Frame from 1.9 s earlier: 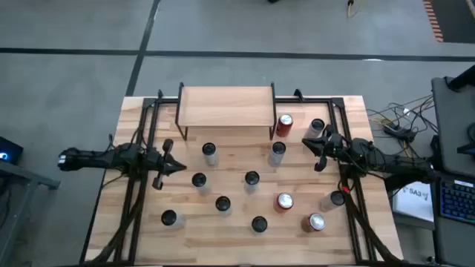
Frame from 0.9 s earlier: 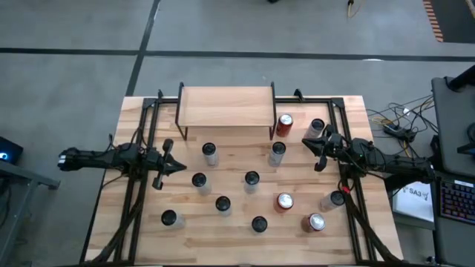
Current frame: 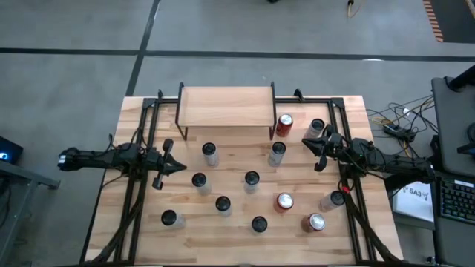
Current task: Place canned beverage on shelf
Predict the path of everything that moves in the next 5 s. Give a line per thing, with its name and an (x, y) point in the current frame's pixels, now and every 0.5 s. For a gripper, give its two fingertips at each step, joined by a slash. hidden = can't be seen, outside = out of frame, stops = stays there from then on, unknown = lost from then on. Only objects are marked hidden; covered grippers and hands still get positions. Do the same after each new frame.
robot's left gripper: (187, 168)/(187, 168) (187, 168)/(187, 168) (187, 168)/(187, 168) (187, 168)/(187, 168) (187, 168)/(187, 168) (175, 159)/(175, 159) (186, 155)/(186, 155) (202, 156)/(202, 156) (215, 158)/(215, 158) (217, 162)/(217, 162) (218, 170)/(218, 170)
robot's right gripper: (299, 142)/(299, 142) (299, 142)/(299, 142) (299, 142)/(299, 142) (299, 142)/(299, 142) (299, 142)/(299, 142) (301, 139)/(301, 139) (303, 126)/(303, 126) (300, 122)/(300, 122) stops

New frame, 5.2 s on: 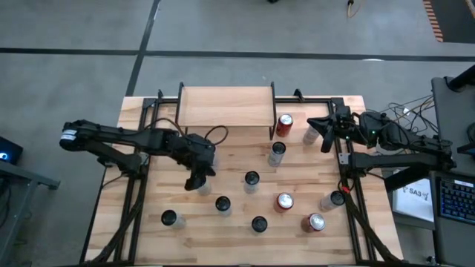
robot's left gripper: (213, 175)/(213, 175) (202, 187)/(202, 187) (195, 189)/(194, 190) (196, 178)/(195, 188) (200, 170)/(199, 186) (201, 171)/(200, 187) (200, 171)/(200, 187) (202, 174)/(201, 189) stops
robot's right gripper: (298, 124)/(298, 124) (290, 122)/(290, 122) (290, 122)/(290, 122) (289, 132)/(289, 132) (287, 139)/(287, 139) stops

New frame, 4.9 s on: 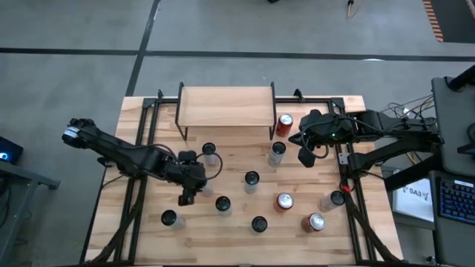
silver can with black lid: (203, 185) (201, 177) (203, 152) (208, 113) (209, 105) stops
robot's left gripper: (202, 176)/(201, 189) (200, 171)/(196, 185) (201, 144)/(199, 158) (203, 102)/(204, 114) (207, 93)/(208, 105) (210, 93)/(210, 105) (210, 98)/(210, 109) (210, 96)/(210, 107) (210, 95)/(210, 108) (209, 86)/(209, 100) (204, 88)/(206, 99)

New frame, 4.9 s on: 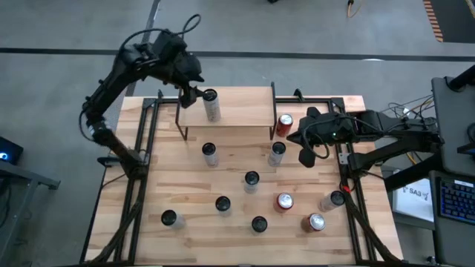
silver can with black lid: (212, 105) (212, 105) (212, 105) (212, 105) (212, 105) (212, 105) (212, 104) (212, 101) (212, 98) (211, 94) (210, 92)
robot's left gripper: (203, 83)/(205, 96) (209, 121)/(209, 126) (213, 130)/(213, 130) (211, 118)/(211, 118) (212, 119)/(212, 119) (213, 126)/(213, 126) (211, 118)/(211, 118) (208, 105)/(208, 105) (213, 111)/(213, 111) (215, 106)/(215, 106) (211, 101)/(211, 101)
robot's right gripper: (285, 139)/(285, 139) (274, 138)/(274, 138) (251, 140)/(251, 140) (236, 118)/(236, 118) (235, 122)/(235, 122) (231, 122)/(231, 122) (229, 117)/(229, 117) (231, 113)/(231, 113) stops

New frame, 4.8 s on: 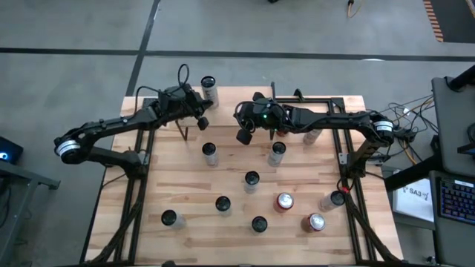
robot's left gripper: (212, 103)/(212, 103) (209, 103)/(209, 103) (200, 91)/(200, 91) (204, 97)/(204, 97) (214, 106)/(214, 106) (215, 100)/(215, 100) (213, 98)/(213, 98) stops

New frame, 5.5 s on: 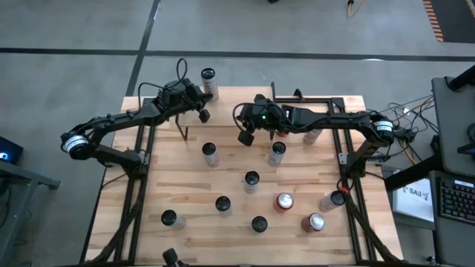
robot's left gripper: (212, 96)/(212, 96) (213, 96)/(213, 96) (211, 100)/(211, 100) (216, 114)/(216, 114) (217, 133)/(217, 133) (218, 149)/(218, 149) (207, 135)/(207, 135) (201, 111)/(201, 111) (204, 103)/(204, 103) (208, 99)/(208, 99) (208, 97)/(208, 97)
robot's right gripper: (236, 117)/(236, 117) (236, 118)/(236, 118) (235, 125)/(235, 124) (236, 136)/(236, 136) (240, 152)/(240, 152) (250, 165)/(250, 165) (261, 169)/(261, 169) stops

